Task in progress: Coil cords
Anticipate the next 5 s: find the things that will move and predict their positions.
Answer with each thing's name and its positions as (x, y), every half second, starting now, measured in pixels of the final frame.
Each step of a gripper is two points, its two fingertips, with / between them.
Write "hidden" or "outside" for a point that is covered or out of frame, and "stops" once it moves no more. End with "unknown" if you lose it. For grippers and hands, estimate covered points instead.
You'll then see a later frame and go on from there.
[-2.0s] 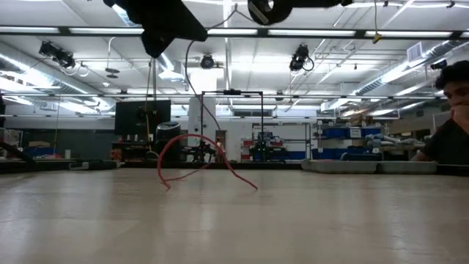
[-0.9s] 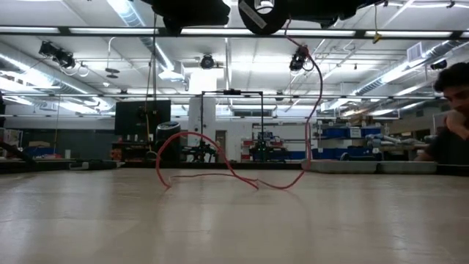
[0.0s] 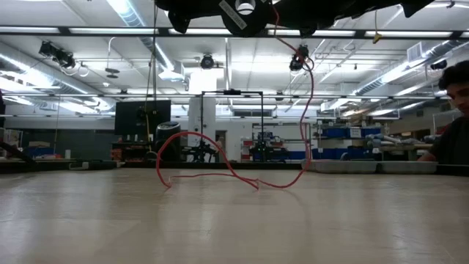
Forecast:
black spool: (246, 11) (246, 13) (242, 26) (239, 34) (236, 39) (237, 37) (236, 41) (232, 45) (230, 45) (228, 45) (215, 62)
red cord: (252, 137) (251, 138) (250, 143) (250, 145) (249, 147) (249, 145) (243, 135) (237, 122) (242, 123) (247, 123) (248, 122)
robot's left gripper: (231, 9)/(231, 1) (231, 6)/(231, 6) (228, 20)/(228, 20) (224, 32)/(224, 32) (222, 36)/(222, 36) (224, 33)/(224, 33) (220, 40)/(220, 40) (218, 40)/(218, 40) (232, 1)/(232, 1) (228, 8)/(228, 8) (203, 55)/(203, 55)
robot's right gripper: (260, 16)/(260, 16) (260, 15)/(260, 16) (289, 23)/(289, 25) (282, 54)/(282, 55) (285, 54)/(285, 56) (279, 78)/(280, 79) (279, 63)/(279, 63) outside (248, 45)/(248, 45) (296, 77)/(296, 77) (297, 32)/(297, 32)

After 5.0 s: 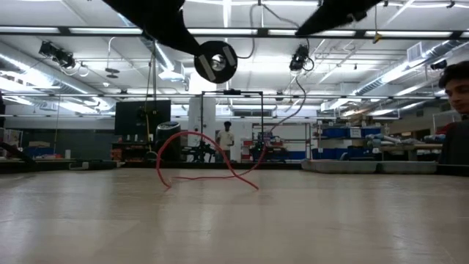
black spool: (215, 62) (206, 55) (237, 0) (231, 28) (209, 64) (209, 50) (222, 35) (239, 20) (243, 16) stops
red cord: (248, 122) (232, 117) (237, 137) (245, 135) (249, 129) (261, 128) (266, 138) (268, 151) stops
robot's left gripper: (203, 55)/(203, 55) (196, 47)/(196, 47) outside (216, 34)/(216, 34) (190, 66)/(190, 66) (196, 43)/(196, 43) (210, 28)/(210, 28) (227, 16)/(227, 16) stops
robot's right gripper: (297, 32)/(297, 32) outside (263, 60)/(263, 60) (311, 75)/(311, 75) (318, 3)/(318, 3) (315, 9)/(315, 9) (318, 86)/(317, 85) (323, 73)/(323, 74) (287, 9)/(285, 12) (269, 1)/(268, 3) outside

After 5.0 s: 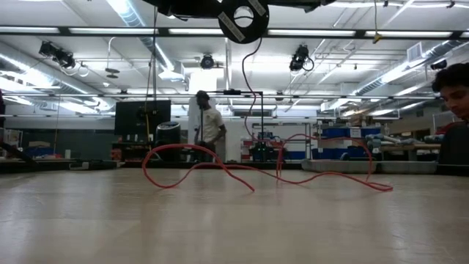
black spool: (244, 19) (245, 15) (246, 11) (250, 16) (255, 22) (253, 9) (249, 4) (245, 0) (243, 0) (243, 0) (256, 15)
red cord: (269, 154) (269, 154) (270, 153) (272, 154) (274, 154) (274, 152) (274, 151) (276, 150) (275, 147) (275, 148) (298, 140)
robot's left gripper: (229, 14)/(229, 14) (228, 16)/(228, 16) (232, 5)/(232, 5) (229, 11)/(229, 11) outside (235, 33)/(237, 31) (241, 34)/(244, 27) (239, 38)/(243, 31) (240, 36)/(242, 33) (242, 31)/(242, 31) outside
robot's right gripper: outside outside outside (260, 11)/(260, 11) (269, 16)/(269, 16) outside outside outside outside outside (268, 3)/(268, 3)

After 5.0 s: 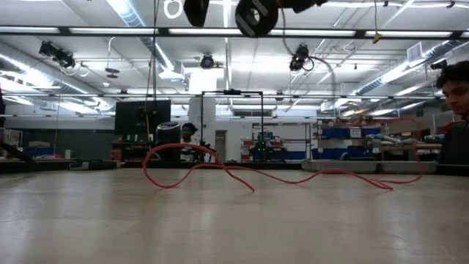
black spool: (256, 15) (277, 26) (280, 20) (272, 23) (252, 13) (245, 8) (242, 4) (243, 8) (240, 21) stops
red cord: (298, 140) (284, 137) (260, 149) (256, 154) (252, 152) (252, 152) (253, 150) (254, 151) stops
robot's left gripper: outside outside (199, 54)/(199, 54) (205, 48)/(205, 44) (224, 11)/(225, 5) (230, 4)/outside outside (235, 10)/(235, 9) (234, 13)/(234, 13) stops
robot's right gripper: (268, 3)/(268, 3) (291, 12)/(291, 12) outside (280, 16)/(280, 16) (262, 6)/(262, 6) outside outside outside (266, 30)/(265, 33) (242, 51)/(242, 53) (236, 62)/(237, 63)

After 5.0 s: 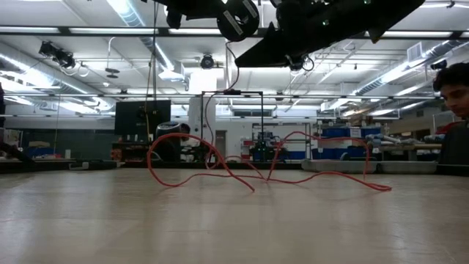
black spool: (238, 19) (240, 15) (240, 14) (232, 35) (230, 36) (230, 29) (239, 14) (236, 25) (228, 42) (233, 31) (239, 23)
red cord: (256, 152) (256, 150) (260, 150) (270, 144) (273, 133) (271, 137) (274, 144) (278, 141) (277, 132) (280, 141) (285, 149)
robot's left gripper: (231, 13)/(231, 13) (232, 8)/(232, 8) (232, 8)/(232, 8) (225, 28)/(225, 28) (222, 32)/(222, 32) (225, 20)/(225, 20) (232, 4)/(232, 4) (229, 20)/(229, 20) (218, 44)/(218, 44) (225, 24)/(225, 24) (235, 7)/(235, 7)
robot's right gripper: (236, 62)/(237, 63) (236, 61)/(236, 61) (249, 77)/(249, 77) (280, 47)/(280, 47) outside (252, 12)/(252, 12) (265, 75)/(265, 75) (291, 48)/(291, 48) outside outside (270, 104)/(270, 104)

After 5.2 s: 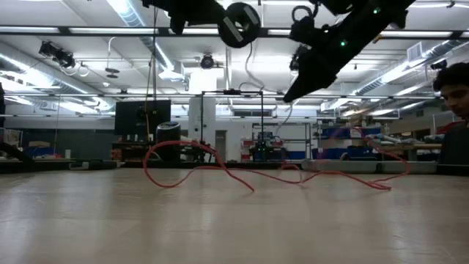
black spool: (239, 25) (218, 62) (212, 56) (227, 28) (238, 6) hidden hidden hidden (237, 0) (239, 0) (240, 8)
red cord: (286, 148) (281, 138) (301, 136) (299, 145) (289, 147) (288, 143) (289, 141) (291, 140) (289, 141) (287, 143) (288, 150)
robot's left gripper: (232, 20)/(232, 20) (212, 52)/(213, 52) (201, 52)/(202, 52) (224, 16)/(224, 16) outside outside outside outside outside outside (223, 13)/(223, 13)
robot's right gripper: (285, 99)/(285, 99) (306, 39)/(306, 39) outside outside (263, 77)/(263, 77) (276, 97)/(276, 97) (307, 66)/(304, 70) outside/(304, 3) outside outside (266, 10)/(267, 12)

